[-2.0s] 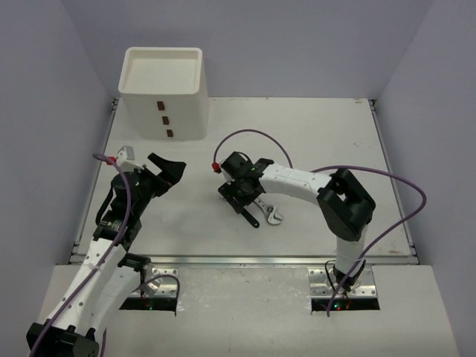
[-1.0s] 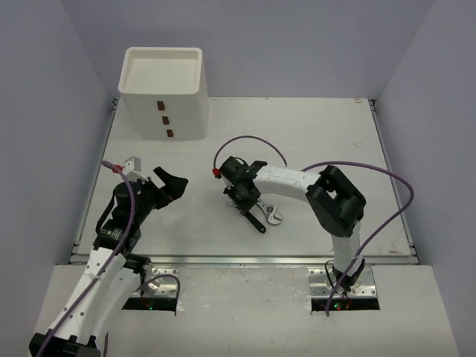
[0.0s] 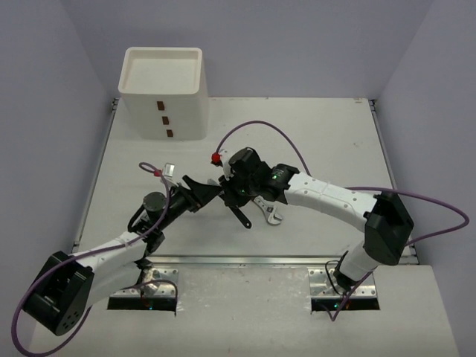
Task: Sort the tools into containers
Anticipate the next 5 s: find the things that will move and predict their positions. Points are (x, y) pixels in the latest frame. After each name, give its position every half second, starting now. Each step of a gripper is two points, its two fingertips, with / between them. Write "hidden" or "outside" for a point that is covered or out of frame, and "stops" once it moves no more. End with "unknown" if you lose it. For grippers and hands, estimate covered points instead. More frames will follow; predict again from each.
black-handled adjustable wrench: (230, 204) (205, 154) (180, 104) (163, 68) stops
robot's left gripper: (215, 192)/(222, 188) (225, 181)/(225, 180) (155, 66)/(155, 65) (152, 54)/(153, 53) (144, 58)/(152, 42) (125, 55)/(143, 38) (112, 55)/(134, 38) (141, 123)/(161, 112) (159, 153)/(178, 145) (192, 189)/(206, 180) (221, 193)/(229, 183)
robot's right gripper: (227, 202)/(228, 201) (219, 203)/(234, 189) (264, 188)/(290, 176) (277, 202)/(303, 189) (276, 204)/(301, 191) (276, 205)/(300, 192) (264, 208)/(287, 194) (255, 202)/(265, 194) (261, 206)/(263, 203) (264, 211)/(266, 209) (258, 209)/(261, 207)

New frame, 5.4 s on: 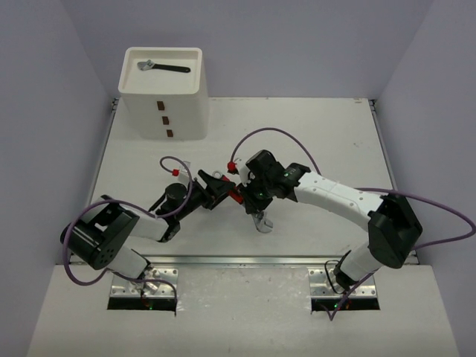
red-handled adjustable wrench: (243, 202) (242, 206) (231, 187) (175, 116) (158, 83) (156, 77) stops
robot's left gripper: (230, 192)/(236, 185) (237, 186)/(238, 185) (224, 174)/(224, 173) (160, 103)/(160, 101) (135, 65)/(135, 63) (134, 72)/(136, 56) (127, 70)/(136, 48) (124, 76)/(138, 55) (118, 81)/(135, 61) (117, 116)/(141, 99) (114, 166)/(144, 157)
robot's right gripper: (248, 210)/(251, 208) (247, 212)/(249, 209) (240, 201)/(255, 186) (267, 181)/(293, 167) (277, 193)/(303, 178) (278, 194)/(303, 180) (278, 195)/(303, 180) (277, 196)/(302, 181) (276, 198)/(300, 182) (282, 188)/(310, 176) (312, 187)/(344, 181)

